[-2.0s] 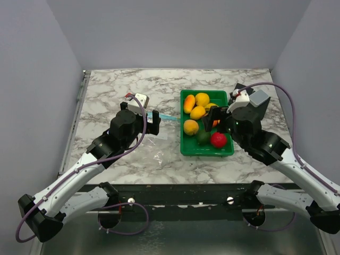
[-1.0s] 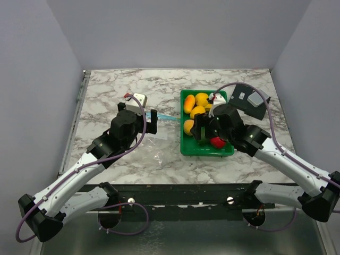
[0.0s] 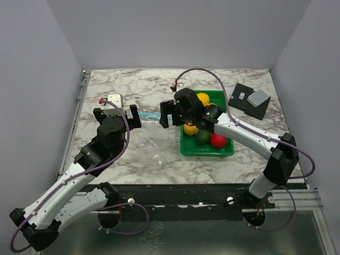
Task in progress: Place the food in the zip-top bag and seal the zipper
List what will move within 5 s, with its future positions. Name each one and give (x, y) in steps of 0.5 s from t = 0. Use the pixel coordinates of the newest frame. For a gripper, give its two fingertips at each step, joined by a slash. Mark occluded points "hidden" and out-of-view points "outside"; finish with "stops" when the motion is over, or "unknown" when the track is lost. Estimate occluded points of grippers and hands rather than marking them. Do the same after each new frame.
clear zip-top bag with blue zipper: (155, 140) (155, 140) (155, 140) (155, 140) (155, 140) (155, 140) (154, 141) (153, 143) (152, 145) (151, 147) (150, 144)
robot's right gripper: (160, 122)/(177, 117) (147, 112)/(164, 107) (145, 113)/(159, 105) (147, 113)/(157, 107) (147, 115)/(156, 109) (148, 118)/(156, 112) (149, 119)/(153, 115) (149, 120)/(152, 117) (150, 124)/(152, 122) stops

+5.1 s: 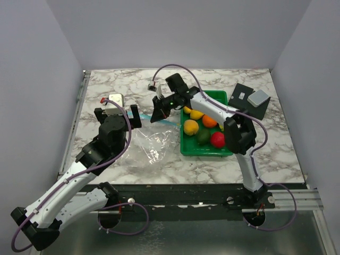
clear zip-top bag with blue zipper: (150, 143) (154, 146) (162, 156) (173, 166) (178, 170) (177, 178) (176, 180) (175, 181) (174, 181) (174, 180) (172, 166)
robot's left gripper: (113, 112)/(135, 110) (111, 112)/(133, 110) (110, 112)/(133, 110) (121, 112)/(143, 114) (138, 115)/(158, 124) (147, 122)/(163, 133) (156, 136)/(168, 149) (161, 146)/(170, 157) (166, 154)/(172, 161) (169, 158)/(169, 158) (170, 148)/(170, 148)
robot's right gripper: (151, 122)/(151, 122) (153, 126)/(153, 126) (160, 138)/(160, 138) (172, 150)/(172, 150) (176, 160)/(176, 160) (176, 171)/(176, 171) (177, 177)/(177, 177) (176, 176)/(176, 176) (174, 176)/(174, 176) (172, 175)/(172, 175) (175, 170)/(175, 170)

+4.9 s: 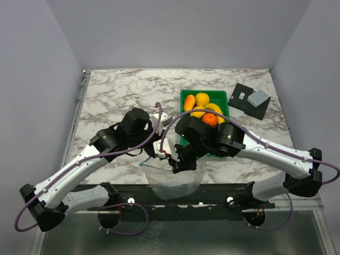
clear zip-top bag with blue zipper: (173, 171) (167, 148) (161, 145) (158, 143) (156, 140) (155, 136) (155, 132) (153, 130) (152, 128) (150, 124) (148, 122)
robot's left gripper: (170, 152)/(170, 152) (160, 128)/(160, 128) (145, 122)/(145, 122) (142, 130)/(142, 130) (144, 128)/(144, 128) (147, 126)/(147, 126) (148, 126)/(148, 126) (146, 125)/(146, 125) (142, 124)/(142, 124) (130, 114)/(130, 114) (128, 112)/(128, 112)
robot's right gripper: (173, 172)/(173, 172) (172, 160)/(172, 160) (165, 154)/(165, 154) (160, 146)/(160, 146) (161, 142)/(168, 129) (166, 129)/(180, 122) (160, 123)/(172, 121) (160, 124)/(169, 124) (166, 122)/(166, 122) (173, 119)/(173, 119) (166, 122)/(166, 122)

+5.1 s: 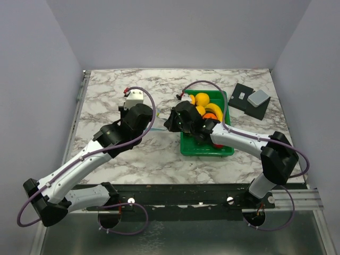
clear zip-top bag with blue zipper: (148, 123) (150, 127) (151, 131) (151, 135) (152, 137) (152, 136) (151, 136) (149, 135) (147, 135) stops
robot's left gripper: (130, 114)/(130, 114) (135, 121)/(135, 121) (139, 118)/(143, 119) (144, 119)/(148, 120) (146, 117)/(150, 119) (146, 119)/(146, 119) (138, 117)/(138, 117) (136, 119)/(136, 119) (137, 122)/(137, 122) (141, 123)/(141, 123) (142, 122)/(142, 122)
robot's right gripper: (166, 123)/(166, 123) (170, 127)/(170, 127) (171, 128)/(171, 128) (172, 131)/(172, 131) (171, 129)/(171, 129) (173, 130)/(173, 130) (170, 131)/(170, 131) (165, 127)/(165, 127) (164, 122)/(170, 121) (179, 124)/(192, 122) (202, 129)/(221, 131)

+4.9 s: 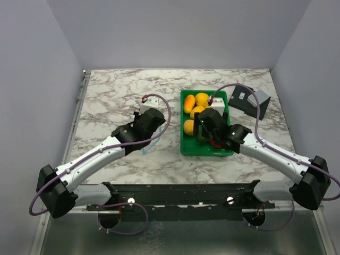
red apple: (218, 140) (218, 140) (219, 140) (219, 141) (216, 136) (209, 127) (190, 124) (170, 124) (161, 128) (155, 130) (151, 132)
robot's right gripper: (196, 127)/(214, 127) (210, 136)/(228, 140) (212, 136)/(229, 141) (213, 139)/(228, 143) (215, 136)/(227, 140) (207, 128)/(219, 129) (188, 123)/(197, 121) (168, 126)/(177, 123) (159, 131)/(168, 127) (152, 134)/(161, 129) (150, 136)/(161, 130)

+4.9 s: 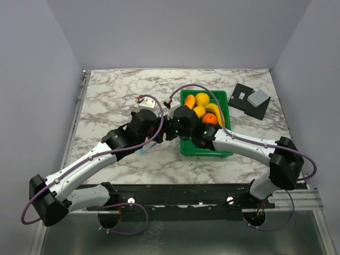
red apple: (152, 131) (147, 137) stops
dark green avocado: hidden hidden hidden (203, 137) (203, 137) (203, 137) (203, 137) (205, 134) (197, 126) (185, 125) (170, 128)
robot's right gripper: (150, 136)/(161, 130) (149, 136)/(162, 129) (165, 132)/(179, 127) (184, 130)/(201, 129) (196, 130)/(213, 133) (198, 132)/(214, 137) (200, 134)/(211, 138) (202, 131)/(212, 135) (194, 123)/(204, 125) (178, 125)/(187, 124) (160, 131)/(168, 127)

